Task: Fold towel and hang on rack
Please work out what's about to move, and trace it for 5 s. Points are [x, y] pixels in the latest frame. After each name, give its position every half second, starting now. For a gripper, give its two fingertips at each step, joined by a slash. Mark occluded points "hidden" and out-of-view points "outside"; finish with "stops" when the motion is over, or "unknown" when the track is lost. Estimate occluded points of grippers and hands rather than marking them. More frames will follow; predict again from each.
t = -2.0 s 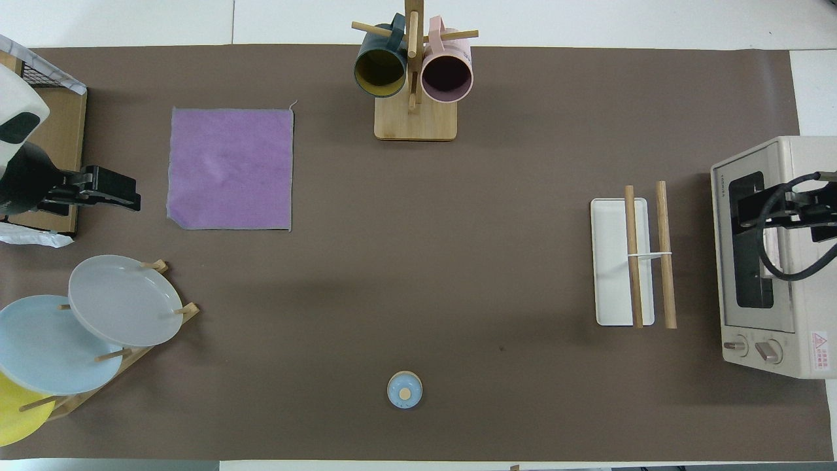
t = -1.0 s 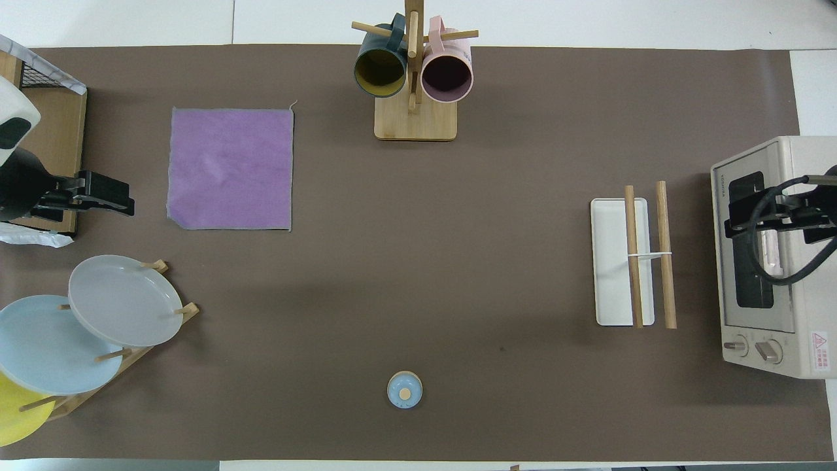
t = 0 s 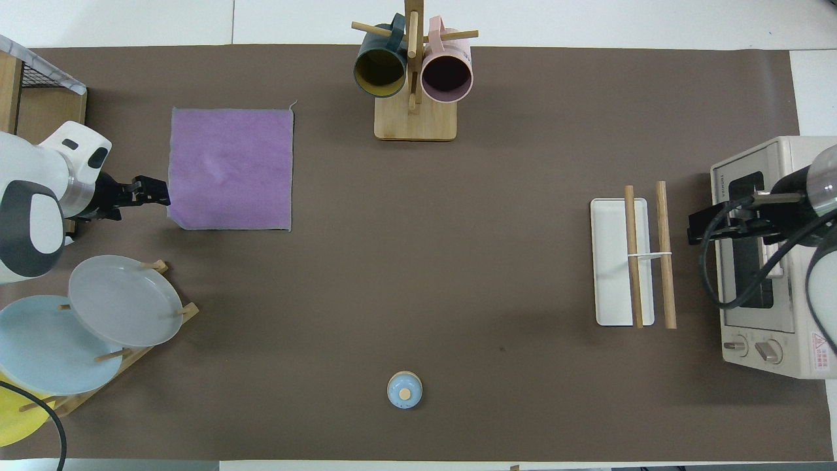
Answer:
purple and grey towel: [232, 169] [232, 169] [232, 169] [232, 169] [232, 169] [232, 169] [241, 171] [281, 183] stops
robot's left gripper: [165, 198]/[119, 213] [181, 200]/[139, 215] [185, 207]/[153, 221] [181, 210]/[166, 218] [174, 214]/[173, 214] [177, 211]/[176, 212] [204, 201]/[203, 201] [299, 231]/[298, 231] [310, 235]/[309, 234] [313, 220]/[312, 220] [322, 212]/[321, 212]
robot's right gripper: [759, 234]/[689, 235] [706, 244]/[641, 246] [710, 253]/[648, 251] [702, 252]/[640, 246] [657, 243]/[604, 222] [624, 252]/[577, 217] [602, 258]/[559, 220] [558, 253]/[519, 214] stops

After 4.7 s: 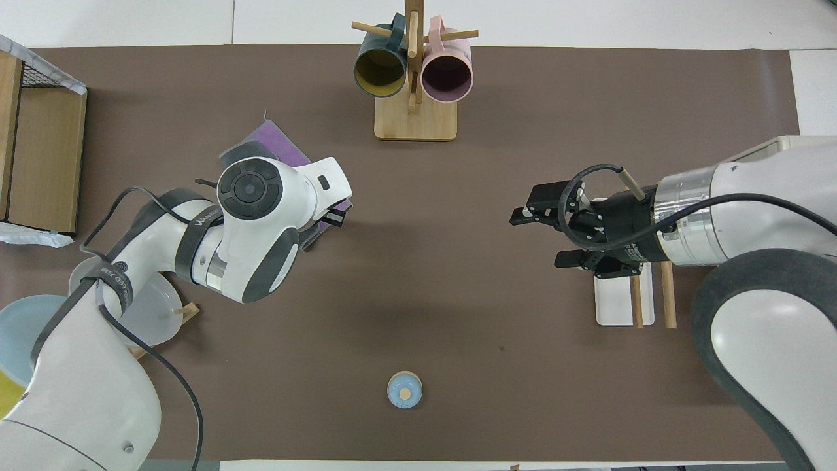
robot's left gripper: [318, 211]/[317, 210] [326, 213]/[322, 212] [299, 199]/[260, 199] [292, 201]/[254, 217] [284, 193]/[256, 219] [282, 194]/[257, 220] [294, 199]/[273, 222] [289, 208]/[283, 214] [286, 210]/[285, 211] [289, 191]/[288, 191] [275, 159]/[274, 160]
robot's right gripper: [555, 256]/[514, 217] [554, 257]/[514, 218] [555, 255]/[515, 216] [555, 254]/[515, 215] [554, 255]/[514, 216] [553, 258]/[513, 219] [553, 258]/[513, 219] [553, 258]/[513, 220] [545, 261]/[507, 218] [503, 261]/[470, 208] [464, 250]/[441, 191]

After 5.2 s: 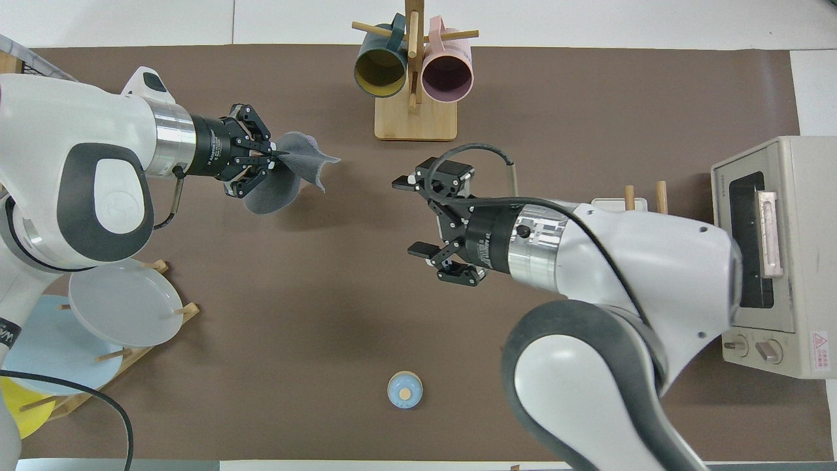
purple and grey towel: [284, 171] [314, 190] [324, 200] [328, 200] [330, 200] [330, 200] [330, 202] [341, 213] [392, 231] [521, 260] [609, 281]
robot's left gripper: [282, 154]/[282, 155] [310, 166]/[310, 167] [329, 178]/[329, 179] [331, 178]/[331, 179] [330, 174]/[330, 175] [330, 172]/[330, 174] [335, 175]/[335, 176] [339, 179]/[340, 182] [331, 160]/[348, 209] [305, 153]/[315, 214] [213, 138]/[203, 195]
robot's right gripper: [411, 244]/[396, 184] [376, 207]/[371, 147] [367, 194]/[361, 135] [367, 202]/[359, 143] [401, 202]/[385, 147] [368, 224]/[356, 168] [359, 203]/[353, 171] [353, 190]/[353, 188] [400, 209]/[399, 208] [537, 244]/[536, 244] [629, 277]/[628, 277]

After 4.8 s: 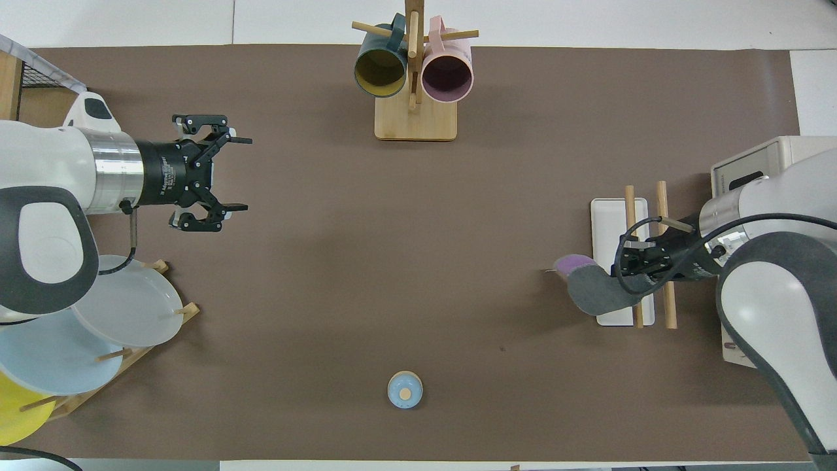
purple and grey towel: [598, 284] [630, 275] [660, 267] [667, 260] [664, 259] [652, 260] [638, 263] stops
robot's left gripper: [248, 141]/[246, 202] [180, 150]/[147, 193] [143, 172]/[85, 192] [139, 192]/[76, 202] [131, 200]/[65, 209] [124, 201]/[56, 208] stops
robot's right gripper: [611, 269]/[610, 268] [662, 266]/[660, 266] [711, 257]/[710, 258] [718, 236]/[716, 237] [718, 241]/[716, 242] [737, 240]/[707, 244] [755, 236]/[700, 244] [793, 231]/[727, 241] [793, 220]/[722, 228] [793, 209]/[722, 213] [801, 209]/[730, 211]

